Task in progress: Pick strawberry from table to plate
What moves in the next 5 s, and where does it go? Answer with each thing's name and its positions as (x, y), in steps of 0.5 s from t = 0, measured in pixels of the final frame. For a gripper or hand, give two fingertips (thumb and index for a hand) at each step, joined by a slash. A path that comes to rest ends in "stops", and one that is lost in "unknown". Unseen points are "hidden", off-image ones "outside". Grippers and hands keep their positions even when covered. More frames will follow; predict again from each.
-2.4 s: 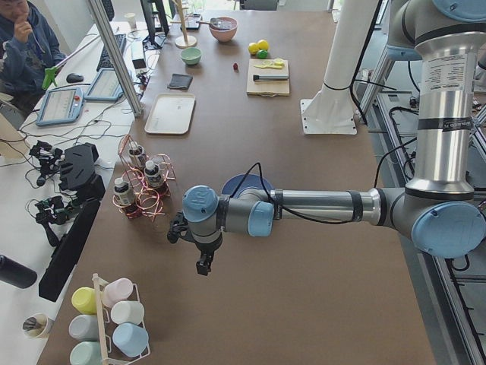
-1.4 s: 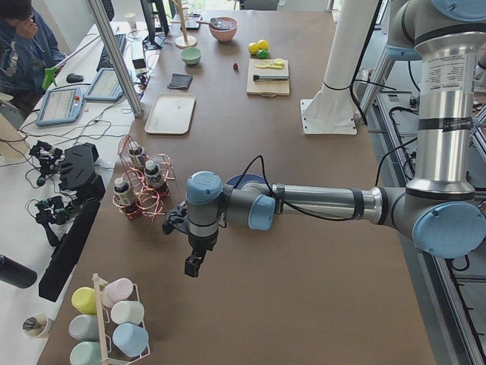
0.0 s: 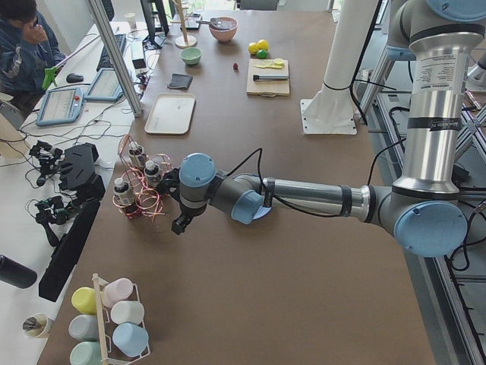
blue plate: (248, 197) (248, 197) (248, 196) (248, 196) (246, 188) (240, 168) (234, 148) (232, 128) (239, 111) stops
robot's left gripper: (182, 231)/(200, 211) (194, 218)/(208, 199) (215, 221)/(225, 202) (233, 228)/(241, 210) (239, 220)/(241, 215) (239, 202)/(239, 202) (221, 167)/(221, 166) (227, 139)/(228, 138) (233, 127)/(234, 126) (223, 131)/(227, 119) (207, 152)/(217, 138)
robot's right gripper: (233, 1)/outside (228, 9)/(227, 2) (228, 14)/(227, 7) (228, 14)/(227, 7) (228, 14)/(227, 7) (228, 14)/(227, 7) (228, 15)/(227, 8) (228, 16)/(227, 9) (228, 17)/(227, 10) (226, 22)/(226, 15) (222, 39)/(223, 31)

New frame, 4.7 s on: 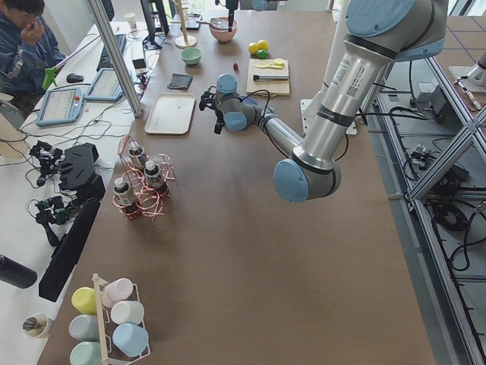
red strawberry: (235, 67) (235, 67) (235, 67) (235, 67) (235, 67) (234, 68) (232, 69) (231, 77) (233, 91) (236, 102) (236, 107)
hand on the left: (31, 24)/(37, 20) (31, 25)/(37, 21) (32, 25)/(37, 21) (32, 25)/(38, 20) (33, 26)/(38, 19) (33, 26)/(38, 18) (32, 25)/(38, 18) (36, 44)/(41, 42) (41, 66)/(47, 70) (43, 75)/(49, 80) (37, 79)/(43, 83)
robot's left gripper: (216, 137)/(223, 122) (197, 175)/(211, 160) (192, 238)/(208, 217) (203, 275)/(215, 249) (206, 277)/(217, 251) stops
robot's right gripper: (224, 29)/(224, 22) (221, 46)/(223, 39) (221, 54)/(223, 46) (225, 59)/(226, 51) (226, 64)/(227, 56) (229, 66)/(230, 59) (229, 65)/(229, 63) (223, 73)/(225, 71) (228, 89)/(231, 87) (231, 104)/(234, 101) (231, 107)/(234, 104)

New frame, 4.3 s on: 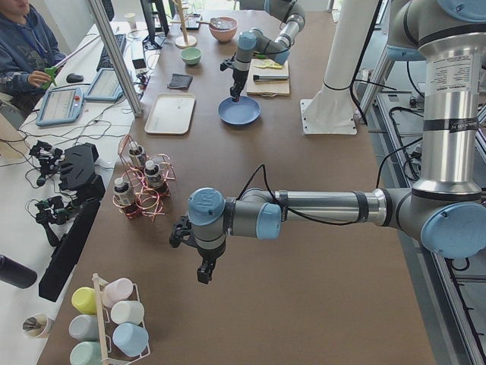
red strawberry: (235, 100) (236, 105) (236, 110) stops
hand on the left: (45, 74)/(51, 78) (39, 77)/(45, 82) (33, 81)/(39, 86) (25, 67)/(32, 69) (15, 35)/(23, 32) (12, 29)/(21, 26) (11, 30)/(21, 27) (11, 31)/(23, 28) (16, 32)/(27, 29) stops
robot's left gripper: (208, 278)/(219, 252) (209, 278)/(220, 252) (209, 279)/(220, 252) (210, 280)/(221, 254) (214, 283)/(224, 257) (218, 285)/(227, 258) (219, 286)/(229, 259) (220, 286)/(229, 259) (219, 286)/(229, 259) (218, 285)/(228, 258) (217, 282)/(227, 255)
robot's right gripper: (231, 100)/(233, 97) (231, 106)/(235, 103) (227, 106)/(235, 100) (218, 87)/(227, 79) (212, 57)/(216, 47) (218, 25)/(218, 15) (232, 3)/outside outside stops

